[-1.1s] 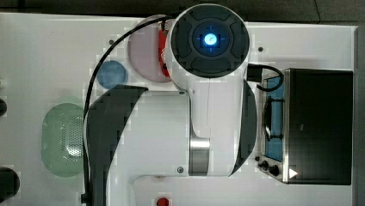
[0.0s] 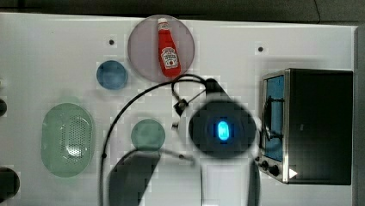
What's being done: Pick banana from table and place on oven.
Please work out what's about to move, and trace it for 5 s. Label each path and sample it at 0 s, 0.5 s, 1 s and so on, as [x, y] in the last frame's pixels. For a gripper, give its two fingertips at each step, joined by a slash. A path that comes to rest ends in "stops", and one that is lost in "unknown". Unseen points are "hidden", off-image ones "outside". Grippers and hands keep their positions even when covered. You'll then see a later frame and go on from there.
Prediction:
yellow peeled banana: hidden hidden [190, 126] [190, 126] hidden hidden hidden [205, 105] [244, 101] hidden [330, 131]
gripper: [208, 145]/[186, 116] [204, 138]/[188, 117] [205, 121]/[190, 100] [199, 132]/[185, 113] [193, 134]/[183, 121] [191, 126]/[186, 120] [193, 133]/[188, 126] [205, 121]/[197, 110] [250, 117]/[243, 104] [322, 139]/[315, 129] [343, 147]/[330, 134]

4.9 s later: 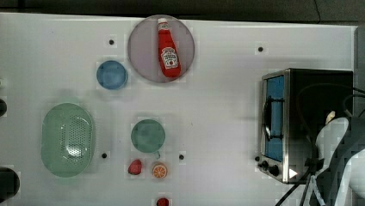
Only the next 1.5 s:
gripper: [339, 145]/[330, 136] [352, 144]/[326, 121] [332, 139]/[305, 117] [258, 138]/[228, 106]

